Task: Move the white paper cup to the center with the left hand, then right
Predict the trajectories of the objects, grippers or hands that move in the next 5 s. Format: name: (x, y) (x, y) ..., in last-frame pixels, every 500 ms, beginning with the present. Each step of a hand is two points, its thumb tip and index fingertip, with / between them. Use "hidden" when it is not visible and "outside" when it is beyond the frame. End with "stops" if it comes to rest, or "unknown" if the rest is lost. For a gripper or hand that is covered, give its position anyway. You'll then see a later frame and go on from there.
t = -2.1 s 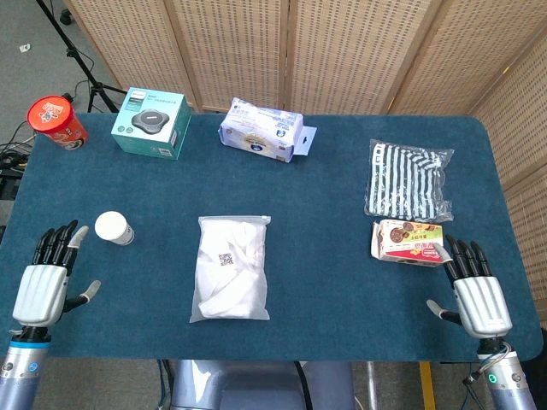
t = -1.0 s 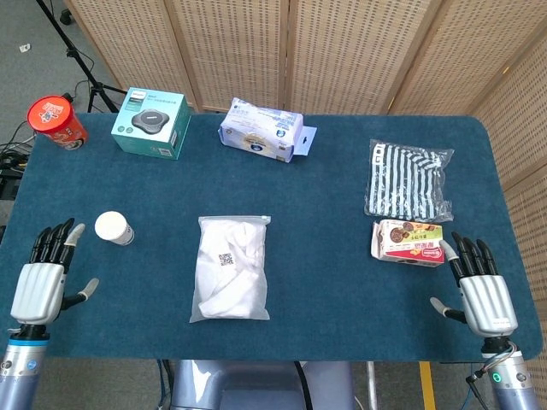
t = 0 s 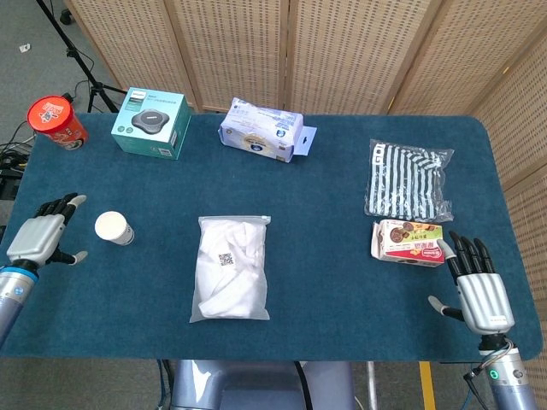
white paper cup: (114, 228) (114, 228) (114, 228) (114, 228) (114, 228) (114, 228) (114, 226) (123, 210) (177, 196) (242, 188) (298, 202)
left robot hand: (86, 253)/(85, 197) (88, 245)/(89, 192) (97, 247)/(99, 196) (108, 246)/(111, 198) (113, 246)/(117, 204) (110, 245)/(115, 211) (108, 239)/(115, 209) (116, 222)/(124, 192) (168, 208)/(181, 176) (232, 198)/(248, 168) (286, 213)/(304, 182)
right robot hand: (430, 297)/(438, 240) (429, 296)/(438, 240) (428, 297)/(437, 241) (427, 298)/(435, 242) (427, 298)/(435, 242) (427, 298)/(434, 242) (426, 298)/(434, 241) (428, 297)/(437, 240) (437, 292)/(450, 234) (450, 285)/(468, 228) (462, 280)/(487, 224)

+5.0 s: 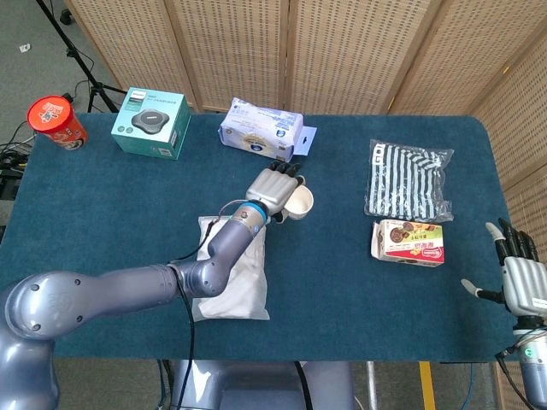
white paper cup: (298, 202) (307, 214) stops
left robot hand: (286, 213)/(304, 182) (296, 225)/(316, 188) (289, 223)/(312, 175) (237, 202)/(249, 141) (119, 208)/(101, 142) (92, 257)/(74, 198) (94, 263)/(77, 207) (100, 264)/(85, 209) (108, 268)/(97, 213) stops
right robot hand: (462, 280)/(487, 224) (466, 279)/(492, 223) (465, 279)/(491, 222) (459, 280)/(482, 224) (447, 282)/(465, 226) (429, 279)/(437, 220) (369, 263)/(366, 204) (318, 250)/(305, 193) (302, 249)/(294, 195) (298, 241)/(290, 189) (304, 237)/(297, 187)

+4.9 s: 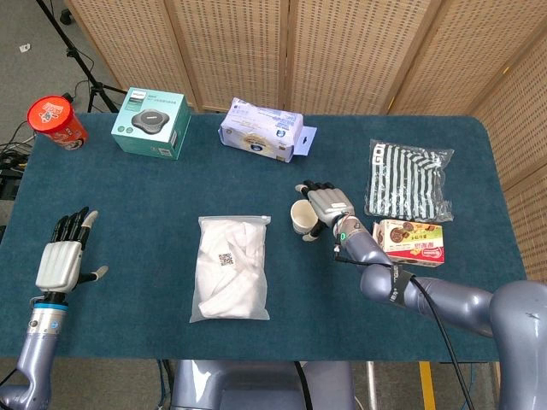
white paper cup: (305, 216) (305, 216) (306, 218) (306, 220) (318, 213) (355, 210) (371, 217) (367, 227) (367, 232) (370, 235) (355, 235)
left robot hand: (107, 267)/(96, 212) (107, 267)/(97, 212) (108, 269)/(98, 214) (108, 268)/(97, 213) (108, 268)/(98, 213) (110, 270)/(101, 214) (112, 272)/(105, 216) (115, 276)/(108, 219) stops
right robot hand: (304, 237)/(297, 187) (304, 237)/(298, 189) (303, 233)/(301, 201) (303, 234)/(302, 203) (315, 227)/(314, 195) (350, 224)/(353, 191) (366, 232)/(370, 198) (361, 243)/(365, 209) (361, 247)/(365, 214) (365, 249)/(369, 216) (350, 249)/(353, 216)

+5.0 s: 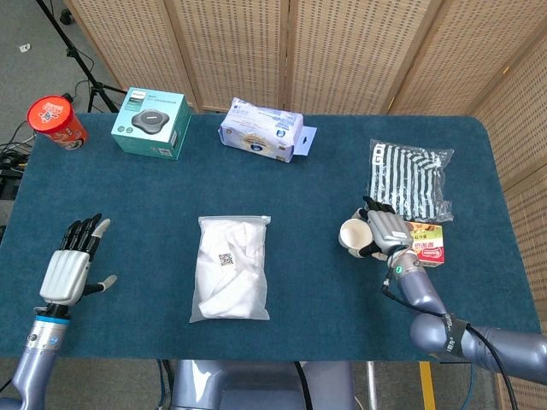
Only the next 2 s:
right robot hand: (350, 249)/(353, 216) (353, 249)/(358, 217) (356, 255)/(359, 210) (357, 259)/(360, 207) (362, 271)/(362, 211)

